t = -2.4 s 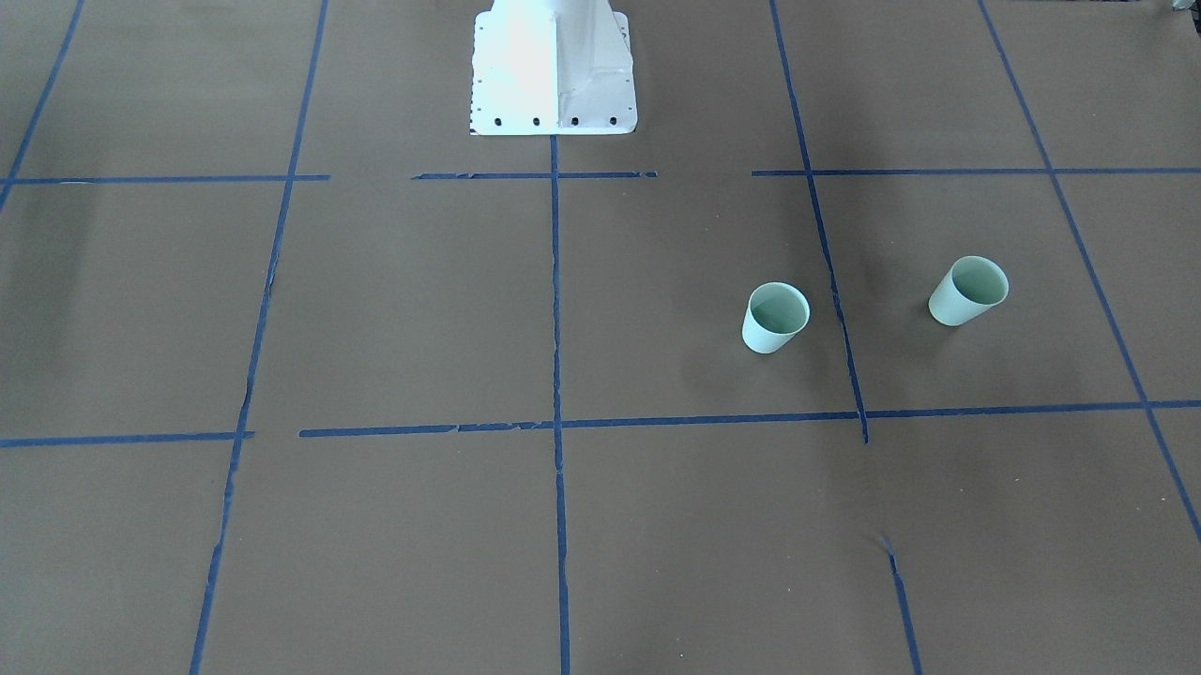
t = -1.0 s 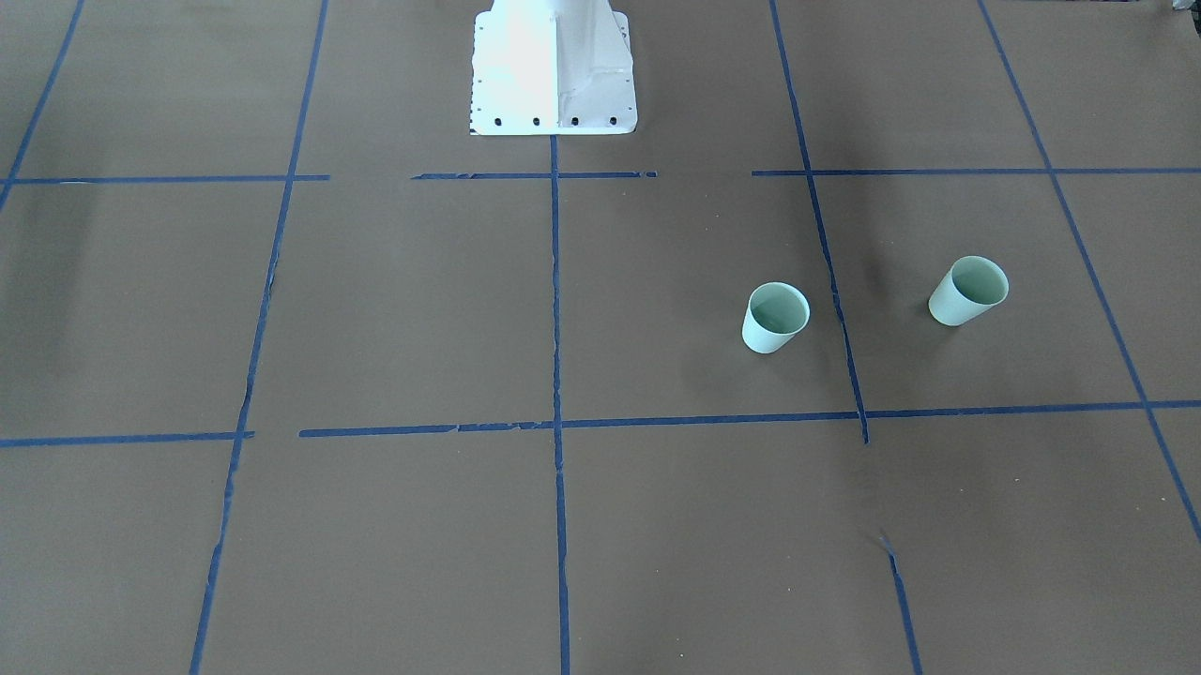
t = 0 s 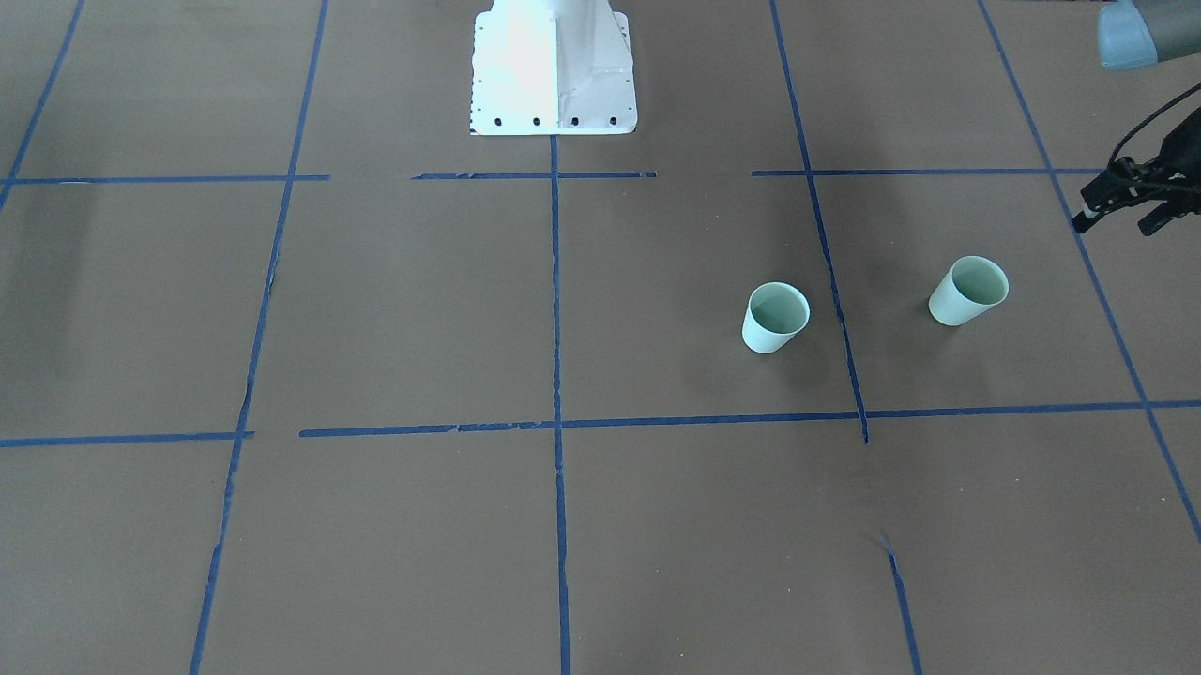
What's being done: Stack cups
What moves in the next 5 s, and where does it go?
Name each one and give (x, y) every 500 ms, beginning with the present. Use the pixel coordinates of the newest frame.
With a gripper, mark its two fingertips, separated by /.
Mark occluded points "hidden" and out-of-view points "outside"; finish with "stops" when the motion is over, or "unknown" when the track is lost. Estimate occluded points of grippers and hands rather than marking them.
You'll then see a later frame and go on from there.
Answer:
mint green cup: (968, 291) (968, 291) (968, 291) (968, 291) (968, 291) (953, 291) (912, 291) (872, 291) (842, 288) (813, 286) (798, 284)
black robot gripper: (1077, 227)/(1145, 231) (1040, 249)/(1104, 249) (1005, 269)/(1065, 267) (997, 274)/(1037, 274) (990, 280)/(1010, 281) (970, 282)/(978, 284) (931, 279)/(939, 282) (892, 276)/(900, 280) (862, 273)/(868, 277) (832, 271)/(838, 275) (815, 269)/(822, 273)

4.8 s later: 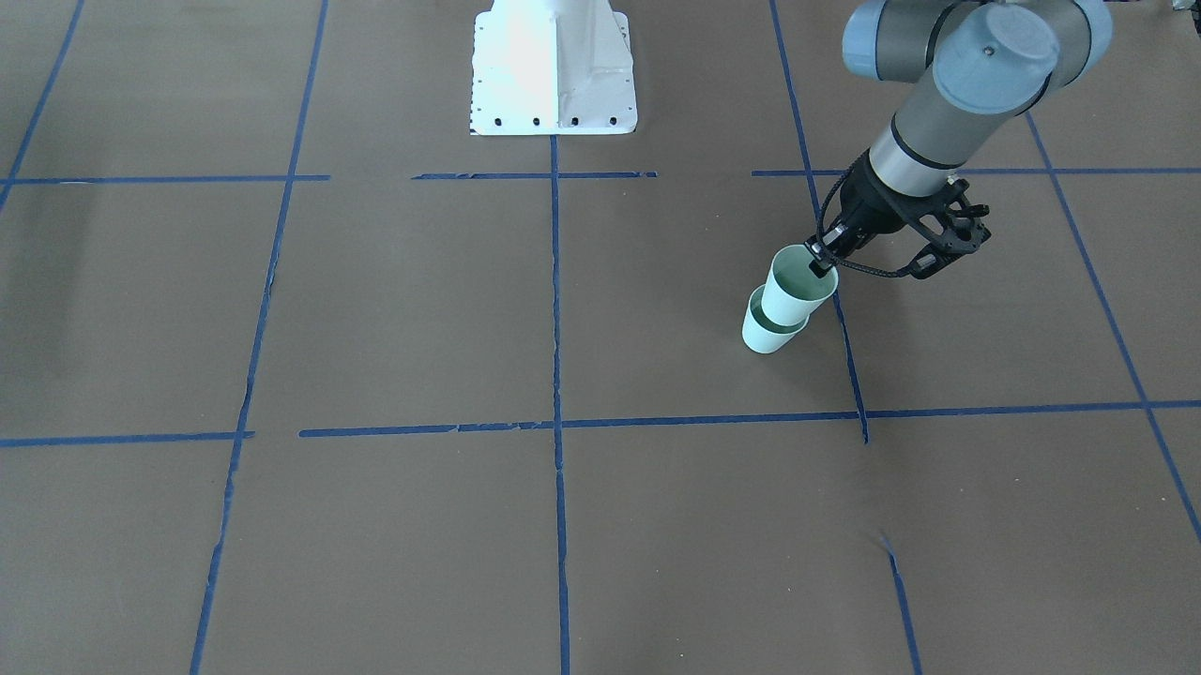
mint green cup: (798, 285) (798, 283) (791, 293) (783, 303) (777, 311) stops
black robot gripper: (816, 270)/(822, 274) (815, 268)/(822, 272) (847, 264)/(872, 260) (882, 260)/(928, 247) (910, 257)/(972, 236) outside outside outside outside outside outside

